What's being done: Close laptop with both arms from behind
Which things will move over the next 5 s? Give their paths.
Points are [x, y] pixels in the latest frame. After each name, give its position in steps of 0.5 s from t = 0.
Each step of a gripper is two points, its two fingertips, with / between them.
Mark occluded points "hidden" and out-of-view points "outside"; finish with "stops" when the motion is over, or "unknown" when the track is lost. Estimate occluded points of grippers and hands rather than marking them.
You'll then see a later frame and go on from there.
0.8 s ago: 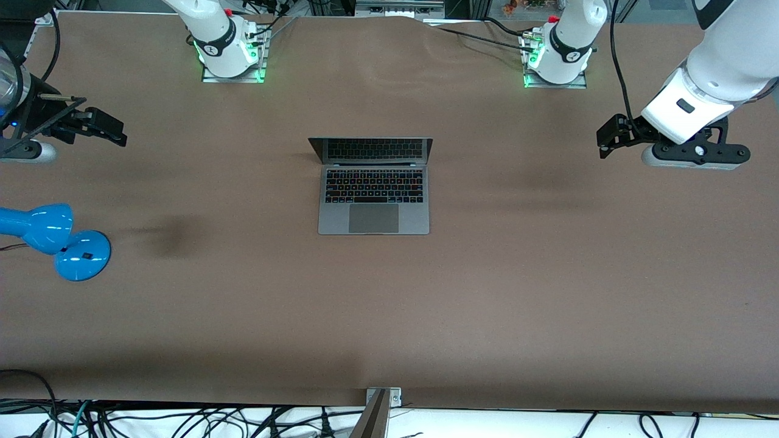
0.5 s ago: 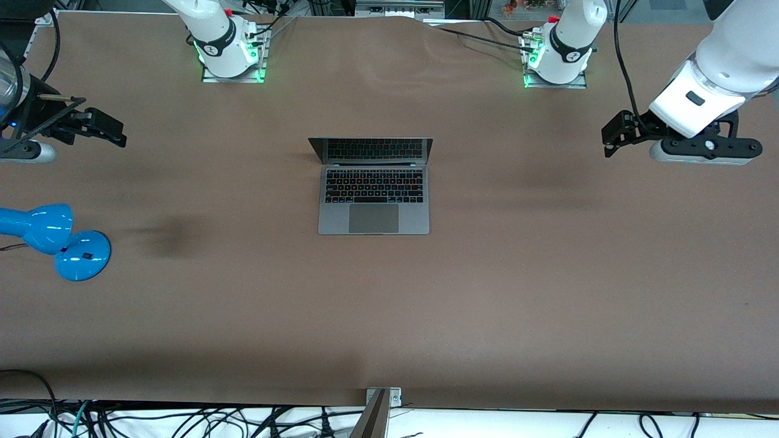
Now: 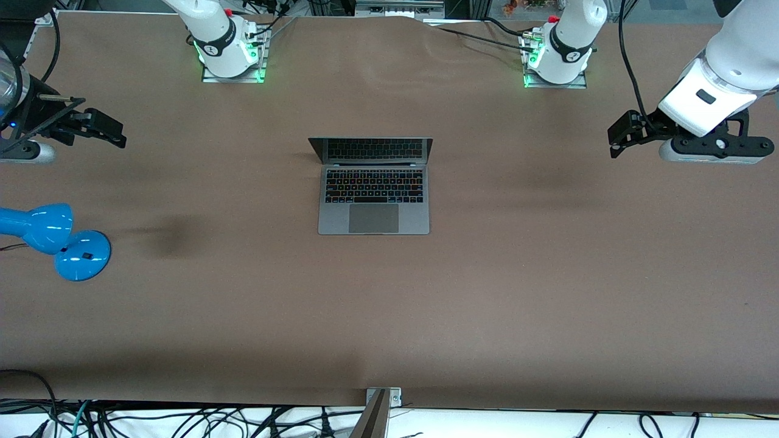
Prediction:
robot's left gripper: [613, 154]/[664, 156] [608, 156]/[658, 158] [574, 136]/[622, 139] [508, 119]/[553, 123] [462, 108]/[504, 108] [427, 105]/[466, 101] [399, 94]/[431, 88] [406, 104]/[409, 103] [412, 112]/[412, 112] [416, 125]/[417, 125] [414, 141]/[414, 140]
robot's right gripper: [74, 141]/[122, 144] [74, 141]/[122, 144] [74, 141]/[122, 144] [74, 141]/[122, 144] [75, 141]/[123, 144] [137, 124]/[183, 119] [213, 115]/[254, 106] [290, 101]/[303, 100] [313, 114]/[313, 114] [327, 132]/[327, 132] [329, 148]/[330, 148]

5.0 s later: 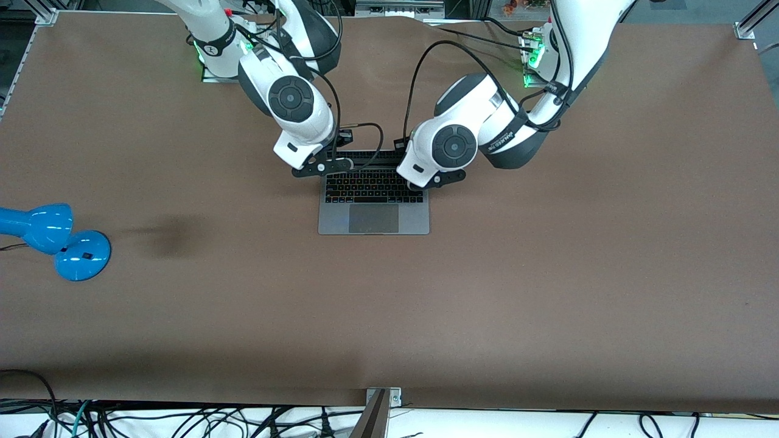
robot's left gripper: [414, 140]/[414, 140] [415, 157]/[416, 157] [420, 177]/[420, 177] [419, 195]/[419, 195] [422, 208]/[423, 208] [422, 211]/[422, 211] [420, 216]/[428, 213] [433, 225]/[463, 216] [473, 215]/[511, 209] [550, 189]/[595, 187] [582, 157]/[630, 159]
robot's right gripper: [329, 148]/[330, 148] [332, 170]/[332, 170] [334, 190]/[335, 190] [334, 201]/[335, 201] [335, 213]/[335, 213] [335, 217]/[336, 217] [324, 225]/[348, 223] [281, 217]/[316, 218] [222, 219]/[260, 221] [146, 215]/[189, 214] [59, 186]/[110, 186]

